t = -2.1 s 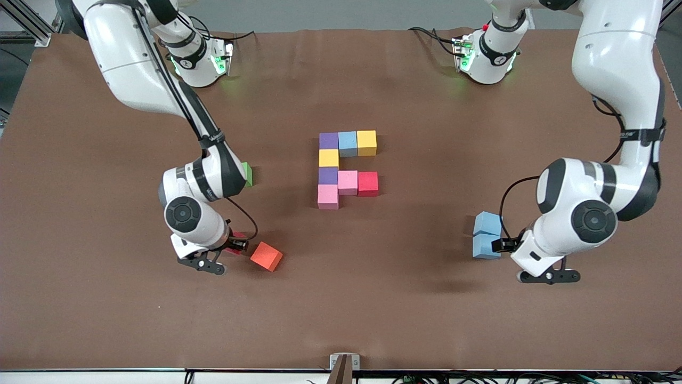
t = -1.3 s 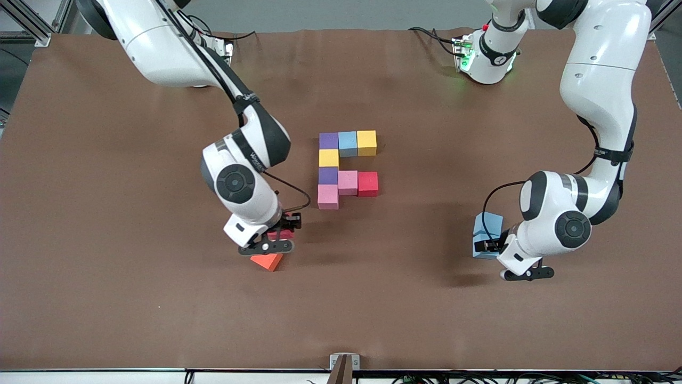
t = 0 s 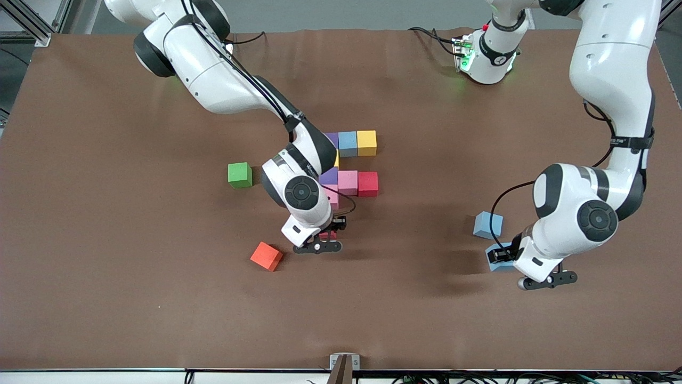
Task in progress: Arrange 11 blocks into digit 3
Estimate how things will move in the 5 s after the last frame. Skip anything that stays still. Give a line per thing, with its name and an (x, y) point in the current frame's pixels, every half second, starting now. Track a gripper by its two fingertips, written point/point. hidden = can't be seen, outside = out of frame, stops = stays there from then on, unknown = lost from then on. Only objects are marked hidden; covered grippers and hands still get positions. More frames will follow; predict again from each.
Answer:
red block: (325, 230) (324, 228) (326, 225) (326, 222) (327, 219) stops
light blue block: (500, 257) (510, 254) (507, 247) (518, 241) (514, 239) (511, 239) (511, 239) (509, 239) (507, 239) (504, 238) (495, 236)
robot's left gripper: (494, 260)/(512, 257) (504, 258)/(523, 252) (499, 253)/(518, 246) (513, 246)/(532, 238) (506, 244)/(525, 236) (503, 244)/(522, 236) (503, 244)/(522, 235) (500, 244)/(519, 235) (499, 244)/(518, 235) (497, 244)/(516, 235) (484, 242)/(503, 232)

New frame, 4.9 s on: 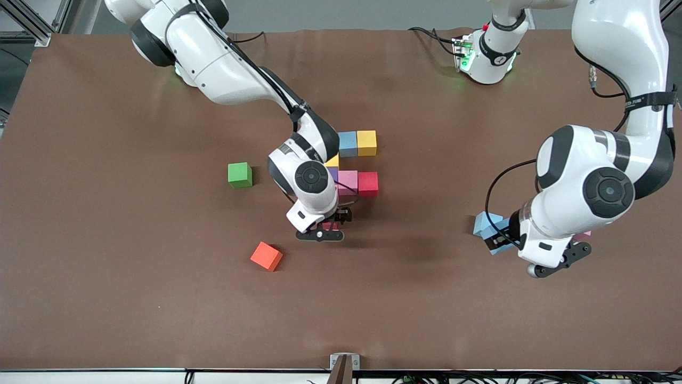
light blue block: (499, 237) (481, 235) (457, 231) (427, 231) (397, 234) (377, 230) (361, 223) (356, 222) (352, 221) stops
robot's left gripper: (491, 243)/(509, 233) (481, 241)/(499, 230) (456, 238)/(470, 223) (427, 241)/(434, 222) (391, 244)/(392, 226) (378, 240)/(377, 222) (361, 232)/(361, 214) (358, 232)/(356, 215) (353, 230)/(350, 213) stops
robot's right gripper: (312, 221)/(341, 222) (280, 222)/(311, 223) (214, 230)/(248, 237) (136, 215)/(175, 217) (85, 194)/(126, 195) (41, 179)/(86, 178) (32, 170)/(78, 169) (29, 159)/(76, 157) (35, 156)/(79, 154) (30, 152)/(75, 149) (31, 146)/(77, 143)

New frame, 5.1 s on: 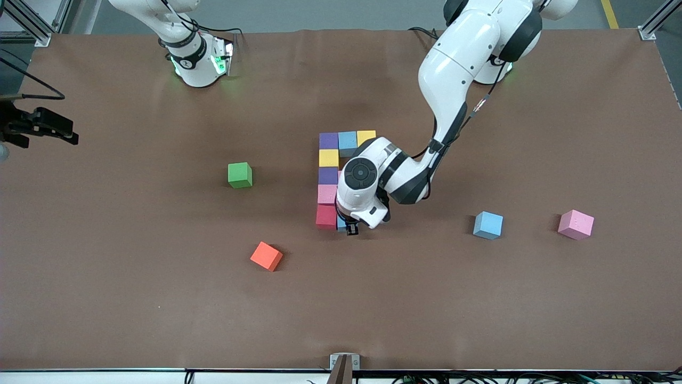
light blue block: (488, 225) (488, 225) (488, 225) (488, 225) (488, 225) (488, 225) (488, 225) (488, 225) (488, 225) (486, 226) (461, 231)
robot's left gripper: (348, 228)/(346, 212) (348, 229)/(346, 213) (348, 234)/(345, 206) (360, 227)/(359, 197) (424, 234)/(430, 202) (481, 235)/(485, 202) (508, 239)/(511, 208) (496, 239)/(498, 211) (490, 238)/(492, 210) (486, 235)/(488, 218) (461, 241)/(462, 223)
robot's right gripper: (30, 143)/(76, 140) (21, 122)/(68, 119) (18, 110)/(66, 107) (13, 103)/(62, 100) (15, 101)/(63, 97) stops

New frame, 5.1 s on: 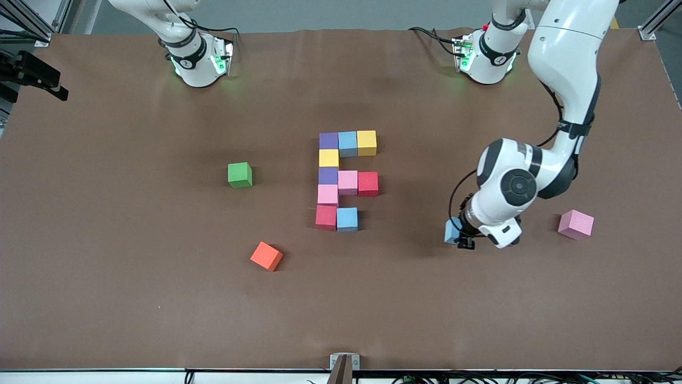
light blue block: (458, 231) (421, 233) (395, 227) (379, 222) (372, 220) stops
robot's left gripper: (457, 241)/(457, 223) (420, 244)/(418, 225) (394, 235)/(391, 217) (377, 231)/(374, 214) (372, 228)/(370, 211) (370, 227)/(368, 209) (369, 227)/(367, 210) (367, 227)/(366, 209) (367, 226)/(366, 209) (366, 233)/(365, 205) (375, 234)/(375, 204)

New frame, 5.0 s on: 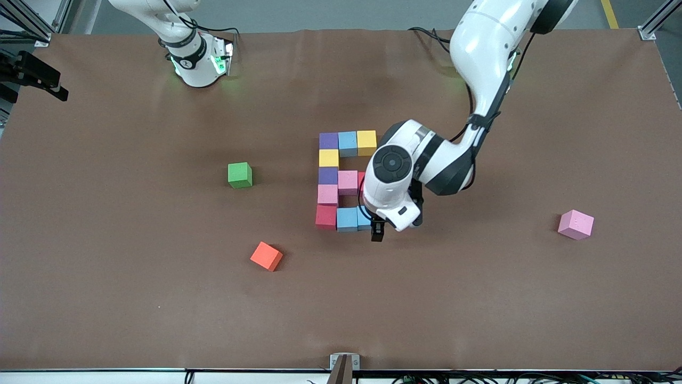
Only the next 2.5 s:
robot's left gripper: (375, 234)/(375, 204) (435, 235)/(445, 202) (521, 225)/(549, 199) (564, 186)/(602, 170) (580, 154)/(625, 145) (576, 127)/(622, 122)

